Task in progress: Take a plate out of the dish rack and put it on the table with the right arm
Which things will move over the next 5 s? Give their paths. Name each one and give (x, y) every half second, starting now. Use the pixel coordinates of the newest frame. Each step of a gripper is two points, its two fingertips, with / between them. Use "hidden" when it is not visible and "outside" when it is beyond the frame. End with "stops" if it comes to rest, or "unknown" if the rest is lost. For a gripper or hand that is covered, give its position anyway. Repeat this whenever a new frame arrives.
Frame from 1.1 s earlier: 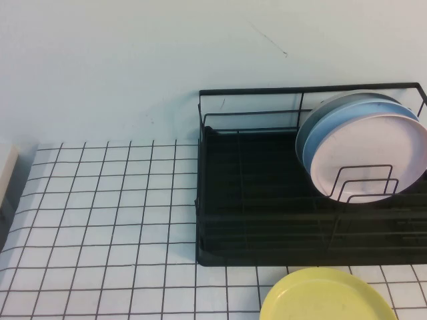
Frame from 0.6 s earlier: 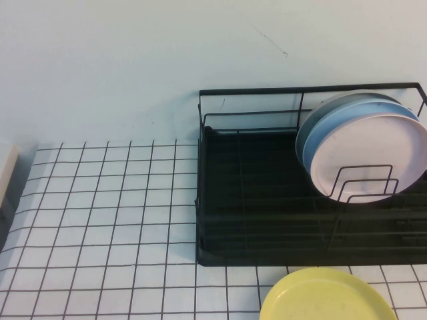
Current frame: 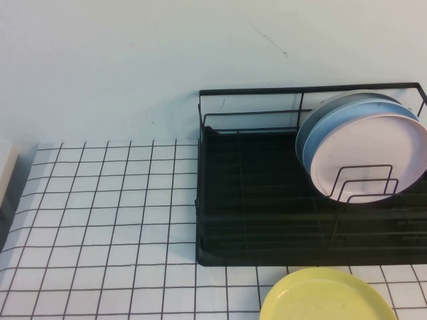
pink plate: (370, 159) (370, 159) (370, 159) (370, 159) (370, 159) (370, 159) (371, 150) (373, 131) (357, 205) (341, 278) (334, 311)
black robot gripper: outside outside outside outside (407, 91)/(403, 123) (391, 103)/(388, 131) (393, 103)/(390, 123) (415, 83)/(408, 95) (400, 172)/(395, 175) (386, 262)/(381, 255) (379, 294)/(374, 283)

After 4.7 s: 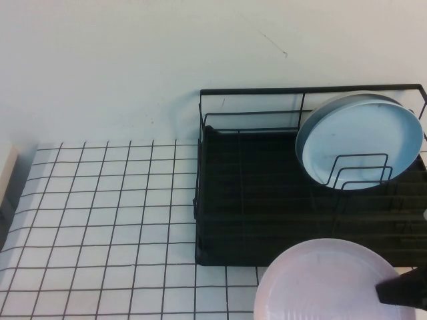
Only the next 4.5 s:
pink plate: (335, 308) (333, 314) (331, 317) stops

